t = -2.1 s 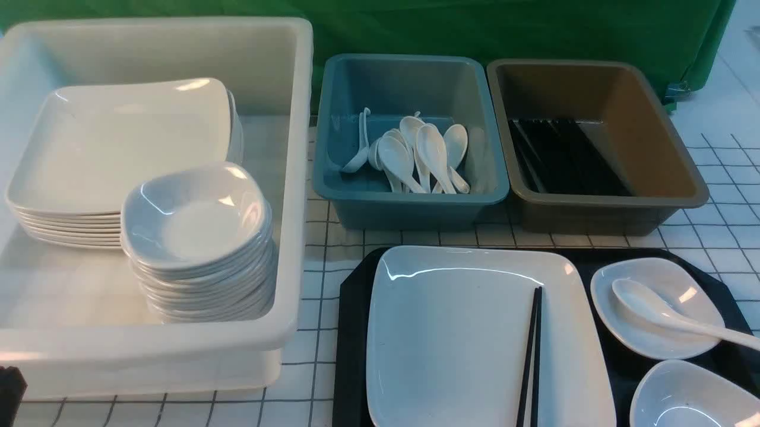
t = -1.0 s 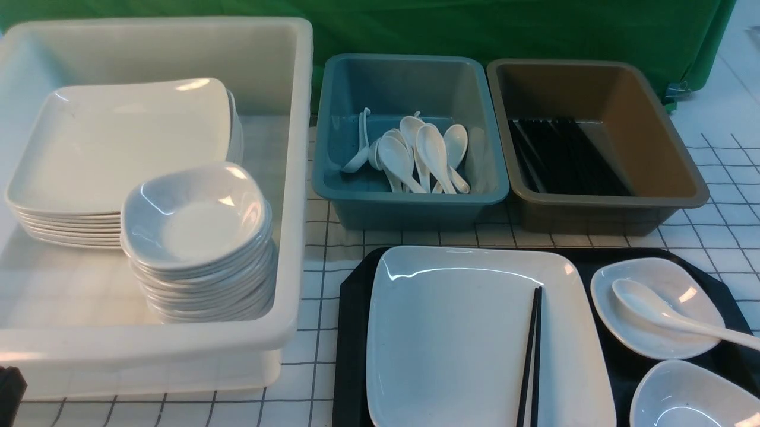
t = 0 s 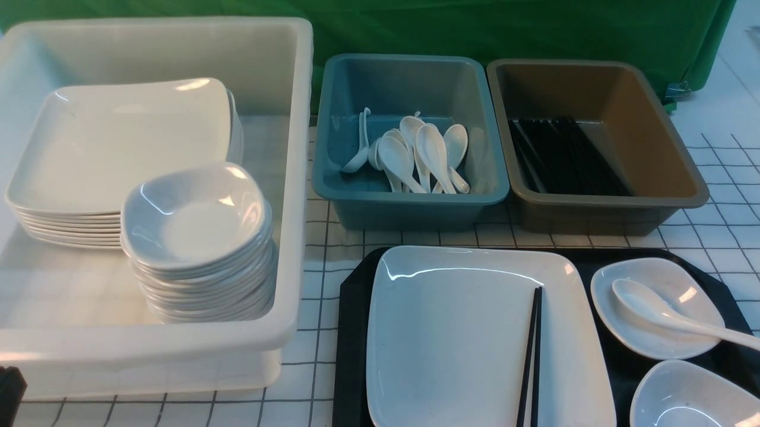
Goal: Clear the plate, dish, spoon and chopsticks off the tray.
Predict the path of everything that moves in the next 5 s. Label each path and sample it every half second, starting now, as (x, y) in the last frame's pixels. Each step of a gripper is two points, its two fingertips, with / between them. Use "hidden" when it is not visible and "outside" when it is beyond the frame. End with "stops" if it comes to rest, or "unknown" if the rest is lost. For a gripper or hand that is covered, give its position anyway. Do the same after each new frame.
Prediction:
white soup spoon: (677, 313) (677, 313) (677, 313) (677, 313) (681, 299) (691, 256) (660, 115) (439, 59) (417, 119) (413, 134) (413, 134)
robot's right gripper: outside outside outside (751, 344)/outside (752, 361)/outside outside (711, 180)/(723, 174) (464, 139)/(473, 134) (444, 158)/(459, 153) (470, 110)/(487, 105) (604, 100)/(606, 99)

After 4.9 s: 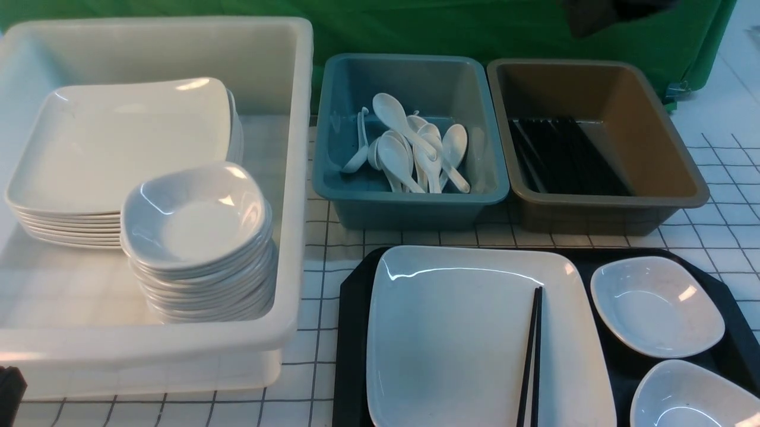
pair of black chopsticks: (531, 363) (531, 363) (531, 363) (529, 363) (525, 363) (582, 226) (639, 89) (599, 126) (568, 155) stops
robot's left gripper: (8, 382)/(9, 382) (8, 382)/(9, 382) (8, 382)/(9, 382) (8, 382)/(9, 382) (8, 382)/(9, 382) (8, 382)/(9, 382) (8, 382)/(9, 382) (8, 382)/(9, 382) (8, 382)/(9, 382) (4, 382)/(5, 382) (13, 366)/(14, 366)
robot's right gripper: (572, 25)/(573, 25) (612, 372)/(654, 373) (518, 392)/(568, 394) (502, 396)/(551, 399) (519, 401)/(532, 401) (554, 379)/(567, 377) (622, 89)/(633, 89) (559, 124)/(571, 124) (587, 142)/(598, 140) outside outside

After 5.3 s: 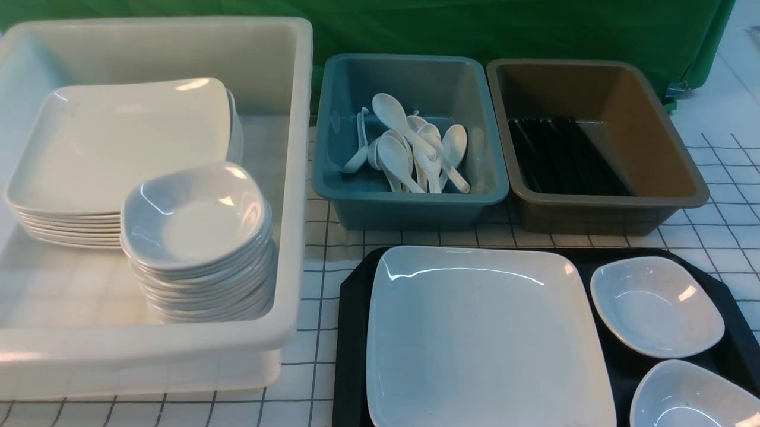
large white square plate: (487, 344) (487, 344) (487, 344) (487, 344) (487, 344) (493, 350) (501, 357) (507, 369) (504, 374) (481, 348) (486, 325)
robot's left gripper: outside outside (311, 199)/(312, 198) (396, 306)/(425, 317) (389, 243)/(421, 261) (382, 259)/(410, 280) (394, 280)/(421, 302) (398, 295)/(421, 314) (407, 302)/(420, 312) (398, 250)/(404, 254) (417, 224)/(420, 226)

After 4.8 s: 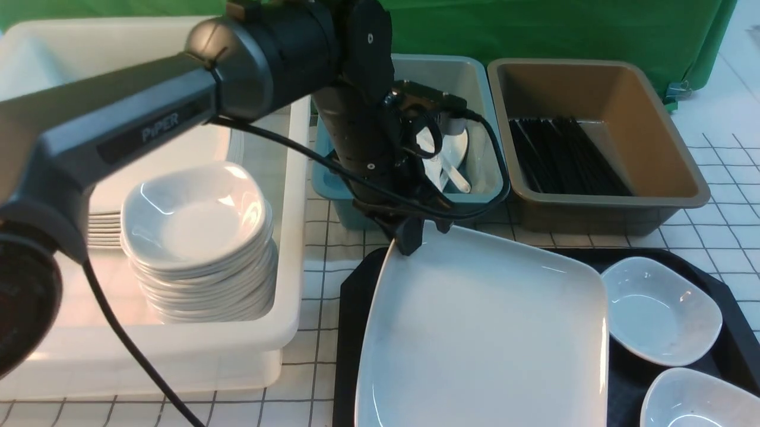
large white square plate: (484, 338) (487, 309) (484, 288) (483, 263) (465, 187) (372, 91) (194, 26) (93, 57) (95, 100) (103, 124) (112, 134)
robot's left gripper: (406, 240)/(410, 242) (426, 190)/(428, 191) (435, 159)/(437, 159) (438, 130)/(439, 131) (425, 73)/(427, 74) outside outside outside outside outside outside

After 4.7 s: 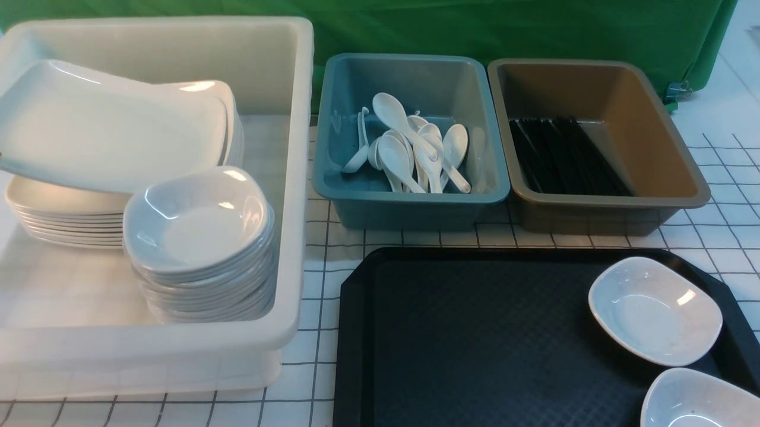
large white square plate: (104, 128) (119, 140) stops
small white dish: (710, 418) (710, 418) (710, 418) (710, 418) (710, 418) (710, 418) hidden (714, 403) (508, 152) (273, 146) (227, 188)
robot's left gripper: outside outside/(2, 169) (9, 122)/(17, 116) (337, 184)/(343, 183) (531, 390)/(579, 409) (641, 395)/(695, 420) (669, 416)/outside (681, 402)/(684, 403) (501, 81)/(502, 81) (159, 127)/(160, 126) (168, 207)/(179, 200)

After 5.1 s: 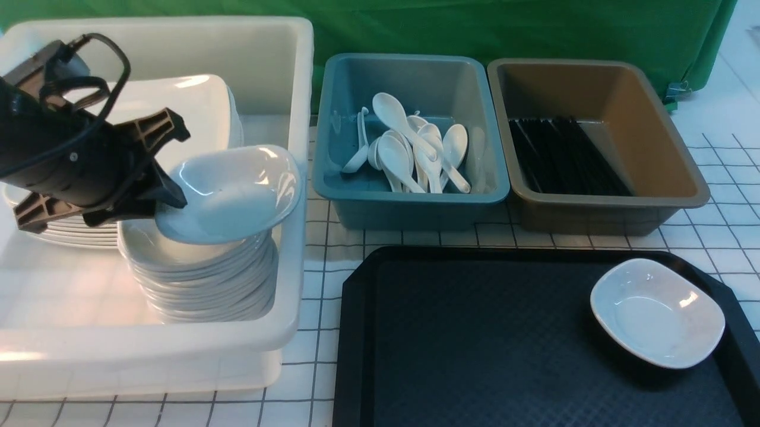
small white dish: (658, 313) (658, 313) (658, 313) (658, 313) (658, 313) (658, 313) (651, 259) (469, 133) (205, 128) (207, 180) (192, 202)
small white dish: (227, 195) (200, 209) (189, 215) stops
robot's left gripper: (162, 207)/(179, 197) (110, 176)/(151, 155) (304, 126)/(307, 124) (508, 264)/(521, 262) (573, 301)/(608, 296) (588, 309)/(620, 302) (607, 295)/(610, 295) (412, 11)/(413, 11) (143, 134)/(144, 133) (151, 189)/(154, 187) (121, 233)/(161, 216)

